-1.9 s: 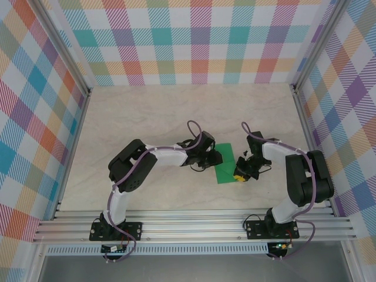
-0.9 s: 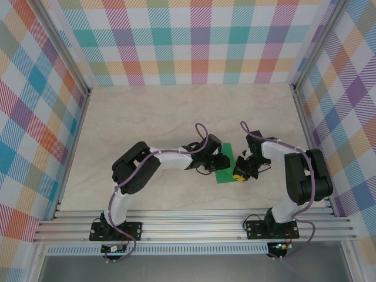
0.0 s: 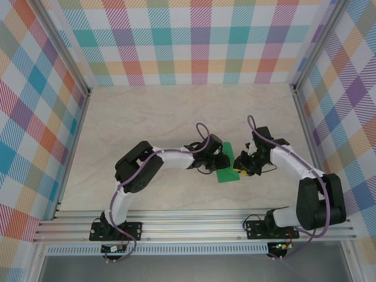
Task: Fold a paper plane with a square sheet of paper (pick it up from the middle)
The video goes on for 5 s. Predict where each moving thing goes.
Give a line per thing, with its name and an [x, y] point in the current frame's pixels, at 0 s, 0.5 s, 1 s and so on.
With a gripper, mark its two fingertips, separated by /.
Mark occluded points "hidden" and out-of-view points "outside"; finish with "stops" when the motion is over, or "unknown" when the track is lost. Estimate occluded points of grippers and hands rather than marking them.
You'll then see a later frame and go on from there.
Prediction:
robot's right gripper: [234, 169]/[238, 171] [233, 169]/[235, 170] [230, 171]/[231, 171] [229, 170]/[230, 171] [230, 171]/[230, 172] [235, 173]/[236, 174] [239, 176]/[241, 177] [240, 171]/[246, 174] [232, 163]/[239, 167] [231, 164]/[238, 168] [229, 163]/[234, 167]

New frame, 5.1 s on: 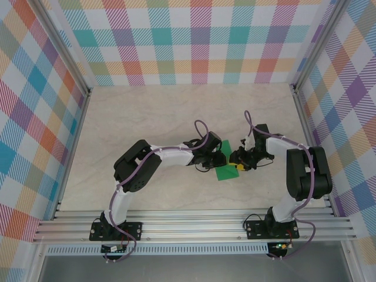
green paper: [223, 160] [223, 159] [223, 159] [222, 160] [221, 159] [220, 159] [218, 159] [216, 161] [214, 162] stops
robot's left gripper: [221, 164]/[224, 163] [221, 164]/[224, 163] [221, 164]/[224, 163] [221, 162]/[224, 161] [202, 150]/[206, 149] [163, 154]/[170, 151] [152, 156]/[159, 151] [184, 158]/[189, 157] [212, 170]/[214, 170] [207, 177]/[209, 177] [209, 178]/[211, 178]
robot's right gripper: [229, 163]/[234, 167] [232, 164]/[240, 168] [228, 165]/[233, 169] [230, 166]/[233, 167] [233, 156]/[233, 156] [234, 152]/[234, 152] [195, 175]/[205, 170] [221, 161]/[228, 163] [224, 167]/[230, 170] [221, 168]/[227, 172] [218, 169]/[225, 173]

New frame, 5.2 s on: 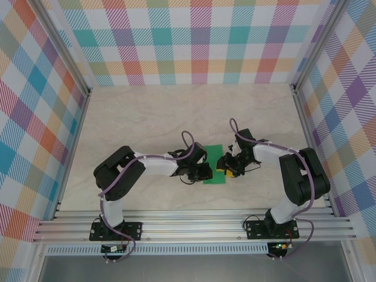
robot's left gripper: [209, 178]/[211, 178] [206, 178]/[210, 177] [208, 177]/[220, 183] [208, 178]/[219, 189] [208, 179]/[210, 181] [208, 179]/[208, 179] [210, 179]/[210, 179] [210, 177]/[210, 177] [208, 172]/[208, 172] [205, 169]/[205, 169] [205, 170]/[205, 170]
robot's right gripper: [217, 170]/[223, 174] [219, 167]/[220, 167] [218, 165]/[218, 166] [217, 165]/[218, 165] [217, 165]/[218, 166] [217, 162]/[222, 164] [214, 151]/[216, 152] [212, 159]/[213, 159] [211, 159]/[213, 159] stops

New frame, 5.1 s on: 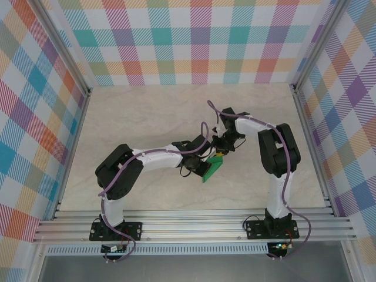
robot's right gripper: [211, 155]/[214, 155] [213, 152]/[215, 152] [213, 153]/[215, 153] [213, 153]/[215, 153] [213, 153]/[215, 153] [213, 153]/[215, 153] [212, 149]/[216, 149] [218, 155]/[219, 156] [212, 162]/[214, 162] [212, 165]/[213, 166] [212, 166]/[214, 167]

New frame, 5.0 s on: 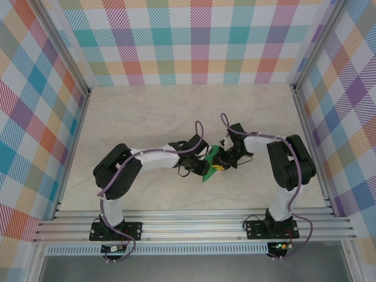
robot's left gripper: [202, 169]/[206, 170] [204, 163]/[209, 164] [208, 174]/[211, 175] [207, 175]/[209, 176] [206, 176]/[208, 176] [206, 176]/[207, 176] [207, 176]/[207, 176] [207, 176]/[207, 176] [207, 176]/[207, 176] [202, 177]/[204, 177] [208, 175]/[211, 176]
robot's right gripper: [212, 166]/[214, 167] [212, 167]/[214, 167] [212, 166]/[214, 167] [212, 166]/[214, 167] [213, 164]/[215, 165] [212, 168]/[213, 169] [215, 166]/[216, 167] [221, 158]/[223, 159] [211, 161]/[212, 161] [211, 165]/[212, 166] [211, 165]/[212, 166]

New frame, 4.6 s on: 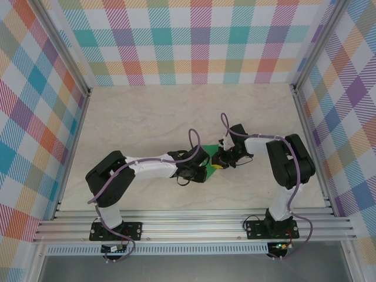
robot's left gripper: [200, 177]/[203, 177] [210, 176]/[212, 176] [207, 180]/[209, 180] [203, 182]/[205, 182] [195, 182]/[197, 183] [211, 173]/[213, 173] [206, 177]/[208, 178] stops
robot's right gripper: [211, 165]/[212, 166] [211, 165]/[212, 166] [211, 165]/[212, 166] [211, 165]/[212, 166] [210, 165]/[212, 166] [210, 165]/[212, 166] [210, 165]/[212, 166] [212, 162]/[213, 162] [209, 170]/[210, 171] [214, 162]/[215, 163] [219, 153]/[221, 154]

